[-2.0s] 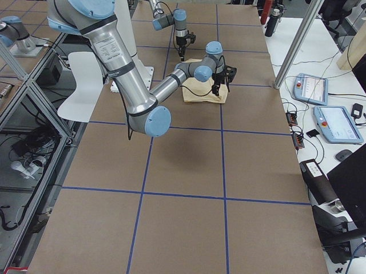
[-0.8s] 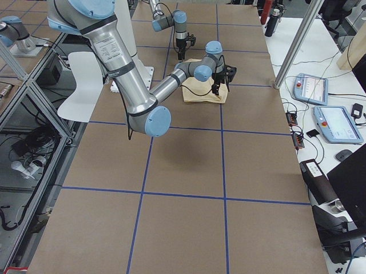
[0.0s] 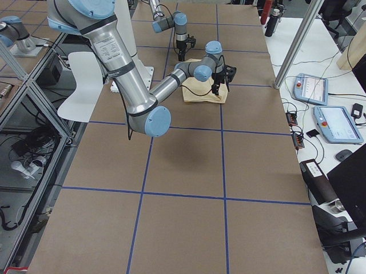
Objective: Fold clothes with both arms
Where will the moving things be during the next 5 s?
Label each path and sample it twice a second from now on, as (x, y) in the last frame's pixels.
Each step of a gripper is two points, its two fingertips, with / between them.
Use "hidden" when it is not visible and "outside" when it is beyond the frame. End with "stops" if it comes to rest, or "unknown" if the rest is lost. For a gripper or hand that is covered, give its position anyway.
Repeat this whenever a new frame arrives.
pale yellow garment: (205, 82) (205, 82) (205, 82) (205, 81) (205, 81) (205, 80) (209, 76) (213, 72) (216, 72) (220, 71) (223, 71)
robot's left gripper: (183, 62)/(182, 65) (183, 62)/(181, 66) (182, 64)/(182, 65) (183, 64)/(183, 64) (184, 63)/(184, 63) (187, 58)/(187, 58) (205, 52)/(205, 52) (232, 54)/(232, 55) (245, 50)/(245, 50) (238, 44)/(234, 50) (235, 42)/(230, 49)
robot's right gripper: (223, 84)/(217, 95) (223, 84)/(217, 95) (222, 84)/(217, 95) (222, 84)/(217, 95) (222, 83)/(217, 94) (222, 83)/(217, 94) (222, 83)/(217, 94) (221, 83)/(216, 93) (221, 83)/(216, 94) (219, 79)/(214, 89) (219, 74)/(214, 82)

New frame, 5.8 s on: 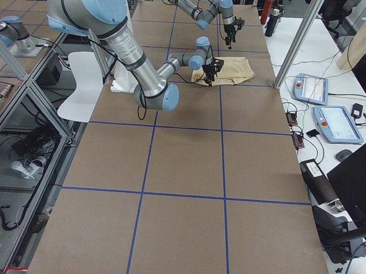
pale yellow garment: (223, 71) (222, 72) (221, 72) (214, 77) stops
robot's right gripper: (212, 82)/(210, 87) (211, 84)/(211, 85) (209, 85)/(209, 85) (196, 88)/(195, 88) (199, 85)/(197, 90) (211, 78)/(206, 86) (216, 78)/(213, 85) (219, 79)/(218, 85) (221, 80)/(219, 86) stops

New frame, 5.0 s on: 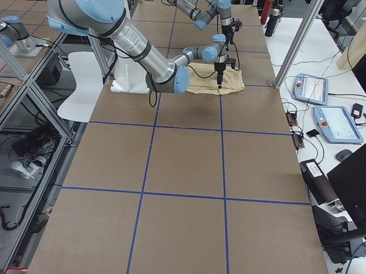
robot's right gripper: (221, 82)/(220, 88) (221, 83)/(220, 89) (220, 85)/(219, 91) (218, 86)/(219, 91) (218, 94)/(220, 99) (217, 86)/(218, 92) (206, 78)/(204, 86) (199, 80)/(197, 87) (196, 84)/(194, 90) (190, 91)/(188, 98) (190, 84)/(188, 92)

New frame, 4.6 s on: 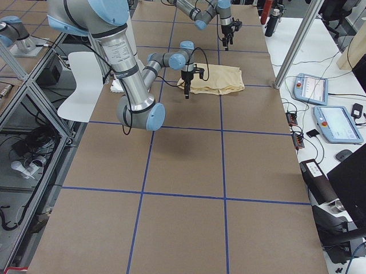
robot's left gripper: (231, 45)/(227, 51) (222, 45)/(218, 50) (201, 52)/(199, 56) (191, 59)/(190, 64) (189, 63)/(188, 65) stops
robot's right gripper: (189, 92)/(187, 99) (190, 82)/(188, 91) (193, 79)/(189, 90) (194, 79)/(189, 89) (194, 79)/(189, 90) (193, 79)/(188, 90) (193, 80)/(188, 90) (192, 80)/(188, 90) (192, 80)/(188, 90) (191, 80)/(187, 90) (190, 82)/(183, 91)

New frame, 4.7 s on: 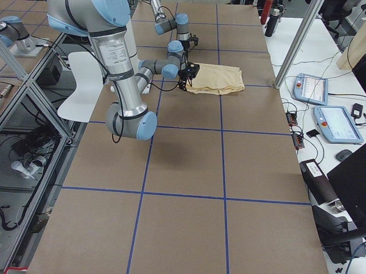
pale yellow garment: (212, 79) (212, 79) (212, 79) (212, 79) (212, 79) (211, 79) (211, 78) (211, 78) (196, 75) (183, 74) (186, 77)
robot's left gripper: (187, 65)/(187, 65) (186, 65)/(186, 65) (186, 65)/(186, 65) (186, 65)/(186, 65) (186, 65)/(186, 65) (186, 65)/(186, 65) (186, 65)/(186, 65) (184, 64)/(184, 64) (170, 54)/(170, 54) (162, 44)/(162, 44) (174, 56)/(174, 56)
robot's right gripper: (190, 80)/(185, 90) (190, 84)/(183, 92) (191, 84)/(184, 91) (189, 85)/(183, 90) (187, 87)/(183, 90) (186, 86)/(184, 88) (186, 85)/(185, 85) (186, 83)/(185, 83) (173, 72)/(172, 72) (165, 68)/(165, 68) (181, 79)/(181, 79)

